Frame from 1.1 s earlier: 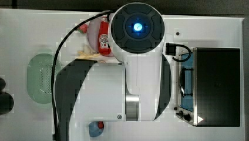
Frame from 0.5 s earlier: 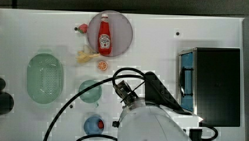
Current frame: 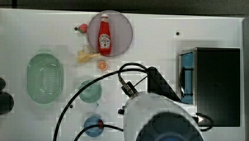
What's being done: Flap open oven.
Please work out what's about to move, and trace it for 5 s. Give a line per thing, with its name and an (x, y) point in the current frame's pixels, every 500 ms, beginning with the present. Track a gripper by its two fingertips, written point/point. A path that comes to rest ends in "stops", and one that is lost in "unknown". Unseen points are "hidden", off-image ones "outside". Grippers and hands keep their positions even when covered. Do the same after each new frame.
blue oven door with black handle: (186, 81) (186, 81) (186, 81) (186, 81) (186, 81) (186, 81) (186, 81) (186, 81) (179, 81) (169, 81) (164, 81)
gripper: (141, 105)/(135, 96) (149, 103)/(143, 95) (176, 99)/(169, 94) (199, 90)/(191, 88) (198, 89)/(191, 88) (194, 85)/(188, 85) (193, 86)/(187, 85) (187, 84)/(180, 84) (174, 80)/(169, 81) (158, 79)/(154, 80) (151, 84)/(147, 85)

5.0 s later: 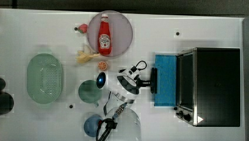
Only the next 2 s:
gripper: (151, 85)/(147, 85) (143, 82)/(138, 80) (136, 73)/(132, 69) (138, 78)/(133, 71) (141, 90)/(136, 83)

